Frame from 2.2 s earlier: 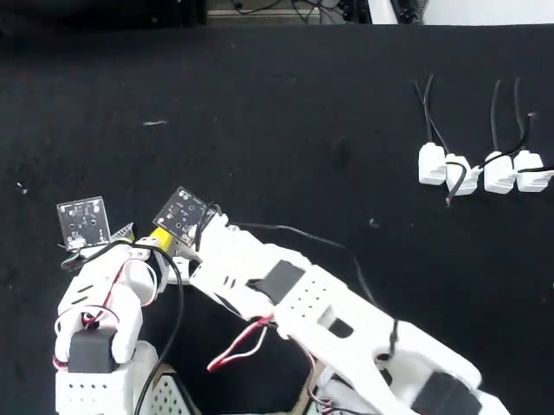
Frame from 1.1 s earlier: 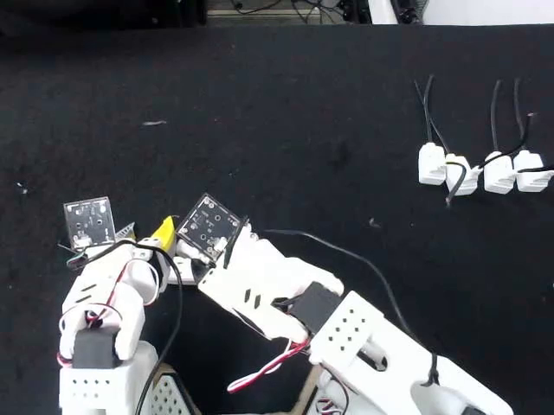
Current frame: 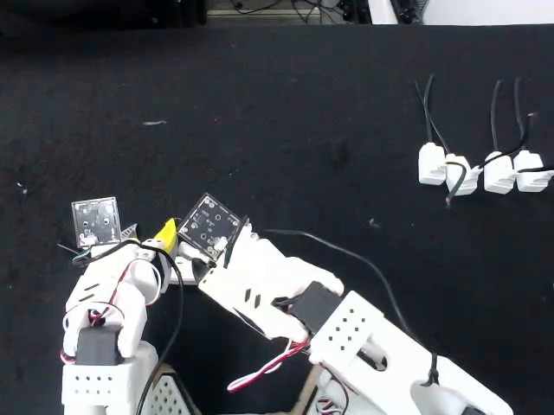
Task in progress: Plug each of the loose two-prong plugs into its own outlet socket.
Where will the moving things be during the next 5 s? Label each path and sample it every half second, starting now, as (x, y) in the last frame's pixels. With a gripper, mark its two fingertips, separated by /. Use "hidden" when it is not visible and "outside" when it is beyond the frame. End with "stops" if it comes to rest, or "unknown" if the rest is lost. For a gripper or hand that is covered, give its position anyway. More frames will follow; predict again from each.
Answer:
white outlet socket with black cord: (185, 271) (185, 271) (185, 271) (185, 271) (187, 271) (193, 274) (198, 276) (198, 276) (198, 276) (207, 267) (212, 263)
white two-prong plug with black cord: (190, 251) (198, 246) (204, 243) hidden hidden hidden hidden hidden hidden hidden hidden
left gripper: (174, 218)/(138, 225) (164, 219)/(128, 227) (153, 220)/(117, 230) (140, 226)/(108, 239) (150, 245)/(132, 250) (179, 265)/(163, 266) (197, 280)/(182, 278) (170, 278)/(155, 277) (164, 277)/(148, 277) (205, 268)/(190, 268) (195, 244)/(181, 245)
right gripper: (197, 243)/(185, 259) (205, 239)/(193, 254) (218, 234)/(205, 250) (246, 233)/(232, 246) (257, 236)/(243, 247) (281, 229)/(266, 239) (298, 226)/(281, 235) (285, 243)/(269, 253) (277, 253)/(261, 264) (303, 253)/(286, 263) (321, 256)/(303, 265)

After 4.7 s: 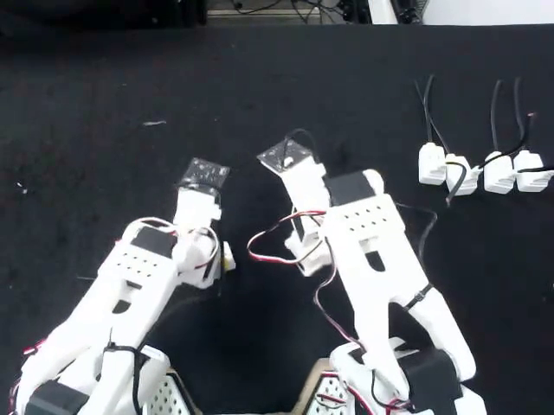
white outlet socket with black cord: (212, 261) (212, 264) (224, 271) (226, 275) (228, 279) (229, 281) (229, 281) (230, 291) (225, 282) (222, 276) (220, 273)
white two-prong plug with black cord: hidden hidden hidden hidden hidden hidden hidden hidden (237, 270) (238, 264) (233, 257)
left gripper: (226, 262)/(211, 262) (175, 232)/(160, 233) (200, 262)/(185, 264) (177, 265)/(164, 269) (155, 269)/(143, 274) (141, 271)/(130, 277) stops
right gripper: (320, 253)/(303, 262) (321, 258)/(304, 266) (321, 246)/(304, 254) (298, 255)/(281, 265) (275, 263)/(259, 275) (264, 278)/(248, 290) (259, 277)/(243, 289) (261, 284)/(246, 297) (252, 271)/(236, 284) (248, 260)/(233, 272) (241, 251)/(226, 264)

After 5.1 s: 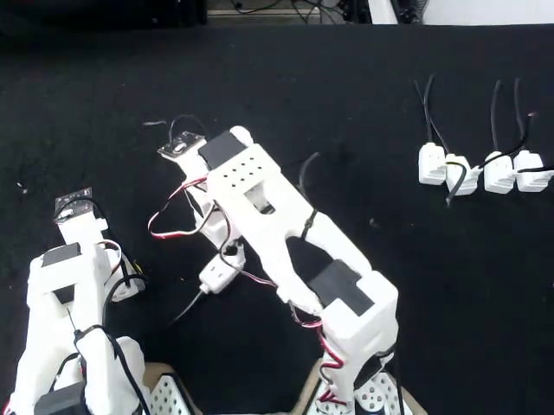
white outlet socket with black cord: (220, 272) (220, 272) (220, 272) (215, 274) (210, 276) (199, 273) (198, 271) (198, 271) (197, 272) (198, 277) (216, 223)
white two-prong plug with black cord: (231, 256) (229, 253) (232, 257) (225, 261) (219, 265) (204, 261) (202, 258) hidden hidden hidden hidden
left gripper: (141, 271)/(130, 277) (141, 271)/(130, 277) (141, 271)/(130, 277) (134, 272)/(124, 279) (128, 273)/(118, 280) (126, 273)/(115, 280) (116, 273)/(106, 281) (85, 275)/(77, 284) (55, 278)/(49, 288) (48, 278)/(43, 289) (48, 278)/(43, 289)
right gripper: (240, 250)/(224, 262) (238, 247)/(222, 259) (241, 251)/(225, 263) (233, 255)/(218, 267) (227, 259)/(212, 271) (213, 254)/(198, 267) (209, 252)/(195, 266) (209, 258)/(196, 272) (209, 263)/(197, 279) (210, 268)/(200, 284) (229, 212)/(218, 228)

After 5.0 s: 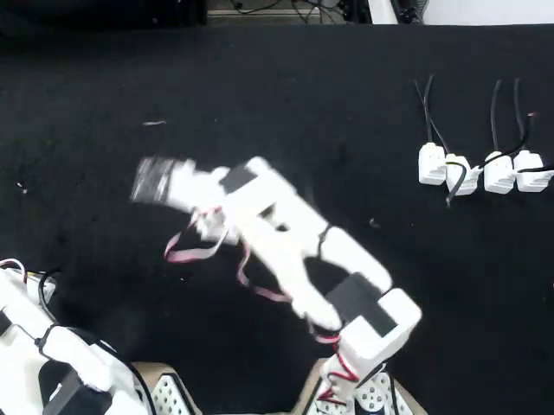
white outlet socket with black cord: (216, 223) (330, 169) (363, 166) (381, 166) (395, 167) (403, 170) hidden hidden hidden hidden (404, 171)
left gripper: (48, 278)/(43, 289) (48, 278)/(43, 288) (46, 276)/(41, 286) (45, 275)/(40, 285) (45, 275)/(40, 285) (45, 275)/(40, 285) (45, 275)/(40, 285) (44, 275)/(39, 285) (60, 274)/(53, 282) (87, 271)/(78, 276) (109, 271)/(98, 272)
right gripper: (229, 212)/(218, 228) (350, 164)/(331, 169) (381, 164)/(361, 164) (399, 167)/(379, 165) (412, 169)/(392, 165) (433, 171)/(397, 165) (420, 151)/(379, 149) (397, 127)/(356, 128) (383, 145)/(345, 149) (374, 192)/(344, 197) (367, 233)/(343, 238)

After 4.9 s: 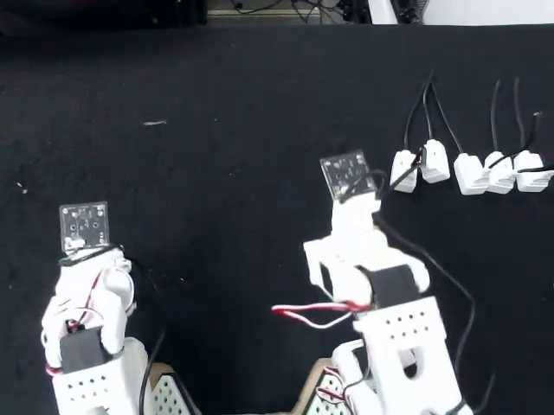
left gripper: (108, 270)/(97, 271) (112, 274)/(101, 275) (116, 278)/(105, 280) (120, 281)/(108, 284) (124, 283)/(113, 285) (132, 285)/(121, 287) stops
right gripper: (367, 230)/(343, 235) (365, 247)/(345, 252) (363, 265)/(347, 268) (367, 278)/(354, 280) (388, 278)/(375, 278) stops

